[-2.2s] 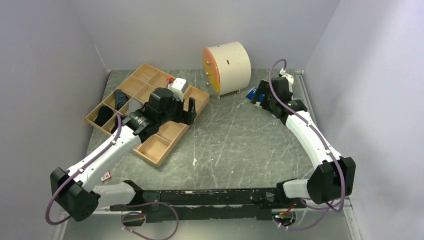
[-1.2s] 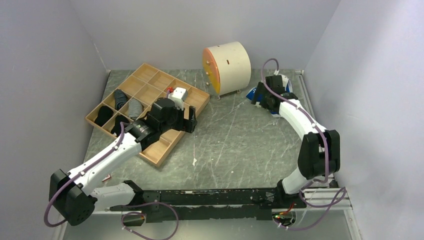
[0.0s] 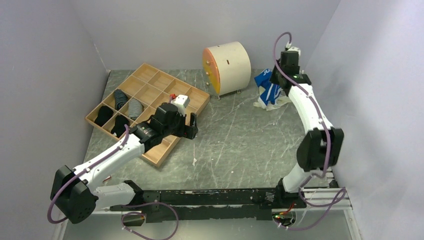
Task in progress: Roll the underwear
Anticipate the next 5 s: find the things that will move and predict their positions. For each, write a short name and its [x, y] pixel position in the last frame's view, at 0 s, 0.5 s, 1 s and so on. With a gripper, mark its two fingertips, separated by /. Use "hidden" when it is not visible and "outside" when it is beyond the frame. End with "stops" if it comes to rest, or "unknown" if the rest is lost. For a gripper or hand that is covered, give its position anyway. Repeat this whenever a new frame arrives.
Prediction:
blue underwear with white trim: [268, 88] [249, 119] [230, 151] [231, 149] [232, 150] [232, 150] [232, 150] [233, 148] [233, 142] [230, 139] [227, 147]
robot's left gripper: [180, 125]/[197, 130] [180, 123]/[197, 127] [178, 126]/[195, 129] [184, 140]/[200, 144] [185, 140]/[200, 144] [186, 140]/[201, 144] [193, 149]/[206, 152] [204, 149]/[215, 152] [214, 141]/[214, 141] [210, 130]/[211, 131] [193, 139]/[204, 145]
robot's right gripper: [274, 78]/[274, 78] [269, 86]/[269, 86] [220, 131]/[236, 130] [236, 126]/[249, 128] [248, 127]/[248, 127] [248, 129]/[260, 133] [222, 134]/[236, 132] [234, 139]/[234, 139] [246, 125]/[246, 125] [245, 135]/[245, 135] [243, 132]/[256, 136]

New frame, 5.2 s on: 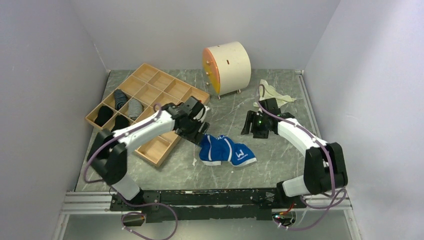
blue underwear with white trim: [225, 151] [225, 151] [225, 151] [226, 150] [226, 149] [229, 154] [230, 154] [230, 154] [232, 153] [238, 150] [239, 148]
robot's left gripper: [187, 138]/[199, 145] [182, 136]/[196, 141] [186, 136]/[199, 141] [186, 136]/[201, 142] [183, 132]/[200, 137] [187, 136]/[203, 141] [187, 137]/[202, 142] [191, 140]/[206, 145] [193, 138]/[207, 143] [200, 136]/[214, 139] [208, 130]/[219, 132]
robot's right gripper: [242, 133]/[253, 136] [234, 142]/[239, 142] [250, 132]/[254, 132] [238, 147]/[248, 148] [247, 142]/[247, 142] [241, 166]/[248, 168] [251, 143]/[263, 149] [256, 155]/[265, 161] [259, 157]/[259, 157] [271, 139]/[271, 139] [271, 135]/[271, 135]

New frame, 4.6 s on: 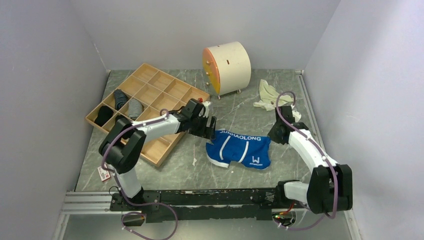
blue underwear with white trim: [238, 149] [239, 148] [239, 148] [239, 143] [237, 136] [237, 151] [237, 153] [237, 143] stops
robot's left gripper: [201, 135]/[215, 138] [208, 130]/[218, 132] [211, 133]/[219, 135] [214, 134]/[214, 134] [208, 112]/[208, 112] [205, 130]/[206, 131] [210, 129]/[210, 129] [208, 114]/[220, 117] [199, 127]/[212, 131] [197, 132]/[211, 136] [194, 133]/[208, 136]
robot's right gripper: [272, 138]/[272, 138] [271, 134]/[271, 134] [270, 134]/[270, 134] [268, 129]/[268, 129] [271, 117]/[271, 117] [272, 129]/[272, 129] [267, 128]/[267, 128] [266, 116]/[275, 122] [255, 129]/[264, 136] [255, 148]/[264, 155] [258, 139]/[269, 147]

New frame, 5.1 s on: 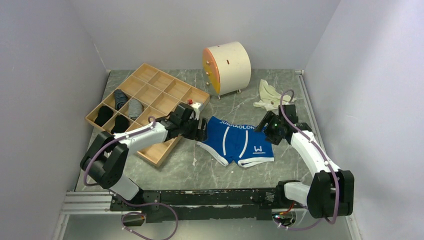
blue underwear with white trim: [237, 143] [237, 143] [237, 143] [237, 143] [237, 143] [237, 143] [236, 143] [234, 143] [236, 141] [241, 142] [248, 144]
robot's left gripper: [194, 135]/[207, 138] [196, 141]/[205, 144] [198, 142]/[202, 143] [200, 143]/[200, 143] [199, 144]/[199, 144] [199, 144]/[199, 144] [199, 143]/[199, 143] [198, 145]/[198, 145] [199, 143]/[199, 143] [218, 143]/[218, 143] [246, 147]/[246, 147]
robot's right gripper: [255, 130]/[265, 139] [243, 124]/[251, 128] [229, 123]/[236, 126] [217, 119]/[224, 122] [206, 115]/[212, 117] [207, 117]/[213, 119] [209, 119]/[213, 120] [211, 119]/[211, 119] [207, 118]/[207, 118] [219, 115]/[219, 115] [242, 120]/[242, 120]

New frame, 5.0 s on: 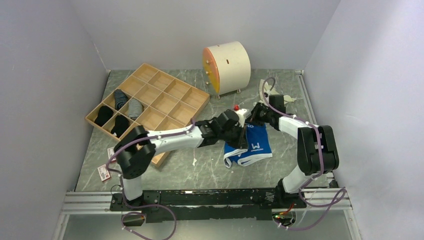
robot's left gripper: [248, 148]/[248, 148] [263, 150]/[263, 150] [267, 151]/[268, 151] [268, 155]/[268, 155] [271, 154]/[275, 155] [255, 150]/[266, 154] [223, 156]/[235, 158] [230, 160]/[238, 160] [232, 162]/[238, 160] [237, 161]/[240, 159] [238, 160]/[238, 160]
robot's right gripper: [243, 120]/[243, 120] [254, 122]/[254, 122] [259, 125]/[259, 125] [263, 124]/[263, 124] [263, 121]/[269, 125] [269, 117]/[279, 125] [264, 138]/[274, 145] [264, 144]/[273, 151] stops

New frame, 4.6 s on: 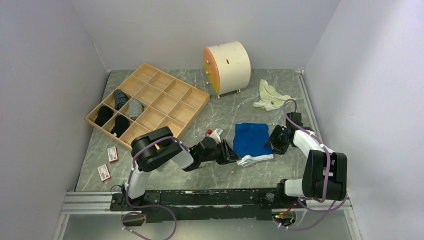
blue underwear with white trim: [253, 144] [251, 145] [236, 149] stops
robot's left gripper: [238, 160]/[241, 158] [235, 160]/[235, 160] [213, 161]/[213, 161] [206, 161]/[213, 162] [201, 161]/[208, 162] [205, 150]/[214, 152] [208, 158]/[216, 159] [211, 160]/[217, 160] stops
robot's right gripper: [265, 146]/[272, 151] [263, 144]/[272, 151] [257, 137]/[264, 142] [249, 137]/[253, 141] [253, 136]/[253, 137] [248, 125]/[253, 128] [222, 122]/[226, 123] [218, 123]/[224, 122] [221, 126]/[226, 124] [223, 125]/[227, 123] [225, 125]/[226, 125]

